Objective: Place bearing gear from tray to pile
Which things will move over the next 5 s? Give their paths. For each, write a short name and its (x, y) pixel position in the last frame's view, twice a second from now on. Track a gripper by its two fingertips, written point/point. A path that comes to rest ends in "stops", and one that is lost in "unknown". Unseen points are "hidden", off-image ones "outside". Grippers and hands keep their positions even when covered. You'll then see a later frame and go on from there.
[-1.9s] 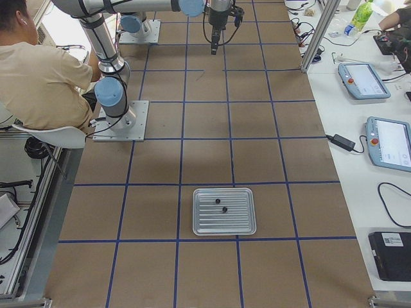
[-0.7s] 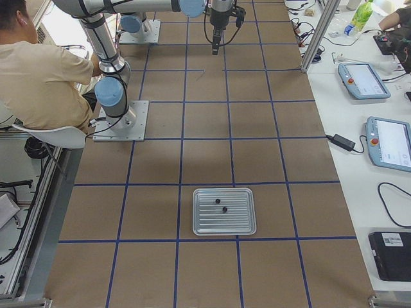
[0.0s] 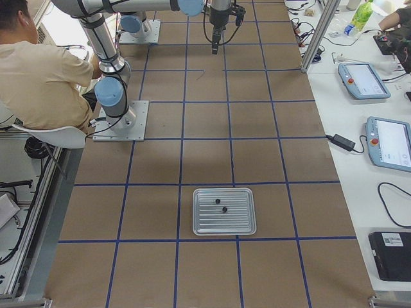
robot's right gripper: (217, 41)/(215, 53) (219, 46)/(216, 59) (222, 66)/(222, 81) (226, 97)/(230, 115) (226, 137)/(236, 155) (228, 164)/(241, 181) (227, 178)/(238, 194) (220, 189)/(228, 202) (218, 194)/(223, 203) (217, 195)/(222, 204) (217, 198)/(222, 207)

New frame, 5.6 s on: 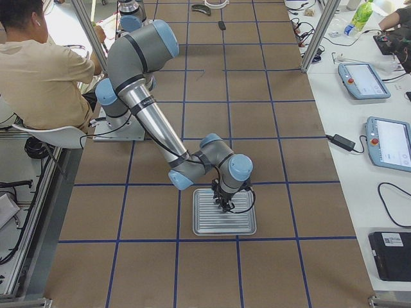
small black bearing gear: (218, 201) (218, 199) (219, 196) (222, 183) (232, 139) (242, 96) (232, 77) (223, 62) (216, 62) stops
robot's left gripper: outside outside outside outside outside outside outside outside outside outside outside/(223, 4)
robot's right gripper: (215, 198)/(220, 207) (215, 199)/(219, 206) (214, 201)/(217, 205) (221, 184)/(223, 188) (237, 133)/(239, 137) (240, 93)/(241, 96) (231, 68)/(232, 71) (222, 59)/(223, 62) (215, 59)/(215, 62) (219, 53)/(220, 63) (234, 65)/(235, 77)

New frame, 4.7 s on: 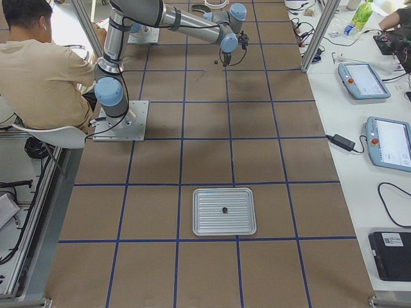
small black bearing gear: (216, 62) (216, 62) hidden hidden hidden hidden (216, 62) (217, 62) (217, 56) (218, 37) (216, 27)
small black bearing gear: (225, 209) (225, 209) (225, 209) (225, 209) (225, 209) (225, 209) (225, 209) (226, 210) (226, 211) (226, 209) (233, 177)
robot's left gripper: outside (224, 5)/(225, 13) (223, 37)/(224, 46) (217, 54)/(218, 64) (215, 58)/(216, 67) (218, 58)/(219, 67) (217, 57)/(218, 65) (217, 61)/(217, 64) (217, 56)/(218, 59) (218, 35)/(218, 37) (212, 18)/(211, 20)
robot's right gripper: (224, 54)/(224, 66) (238, 73)/(239, 86) (239, 102)/(244, 116) (232, 138)/(240, 155) (225, 168)/(235, 186) (222, 189)/(231, 206) (221, 196)/(229, 212) (221, 200)/(228, 214) (223, 204)/(226, 211) (223, 204)/(225, 209) (226, 186)/(228, 191)

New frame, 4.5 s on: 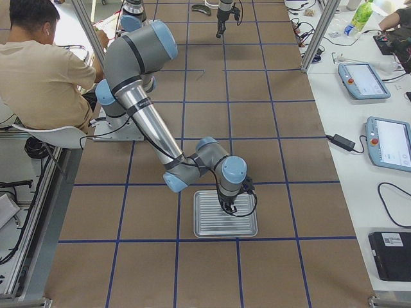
small black bearing gear: (218, 36) (215, 27) (212, 18) (211, 19) (211, 21) hidden hidden hidden hidden hidden hidden
small black bearing gear: (226, 209) (234, 175) (242, 140) (242, 109) (235, 81) (223, 59) (219, 58) (214, 58) stops
robot's left gripper: (218, 34)/(218, 36) (212, 18)/(211, 20) (212, 15)/(212, 17) (212, 15)/(212, 17) (213, 11)/(212, 17) (214, 5)/(213, 12) outside outside outside outside/(216, 8) (220, 32)/(220, 41)
robot's right gripper: (223, 204)/(225, 209) (226, 184)/(228, 189) (239, 141)/(241, 145) (243, 106)/(244, 110) (235, 77)/(235, 80) (223, 56)/(223, 59) (214, 54)/(213, 56) (214, 52)/(213, 57) (224, 50)/(223, 61) (233, 61)/(233, 74) (230, 59)/(229, 72)

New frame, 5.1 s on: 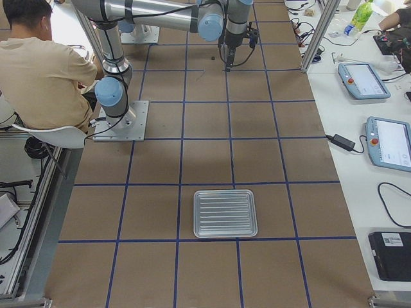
robot's left gripper: (219, 36)/(219, 46) (213, 50)/(213, 60) (212, 53)/(212, 62) (214, 52)/(214, 61) (214, 56)/(214, 60) (219, 50)/(219, 53) (222, 28)/(222, 30) (213, 16)/(213, 17) (211, 14)/(211, 15) (210, 15)/(210, 17) (211, 12)/(210, 17)
robot's right gripper: (229, 58)/(227, 71) (226, 52)/(224, 65) (223, 48)/(222, 61) (221, 47)/(220, 60) (218, 45)/(217, 57) stops

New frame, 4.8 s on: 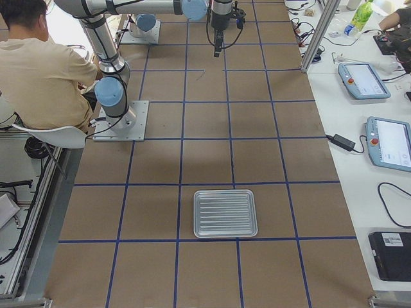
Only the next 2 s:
robot's left gripper: (210, 14)/(210, 17) (213, 8)/(212, 15) outside/(219, 4) outside outside

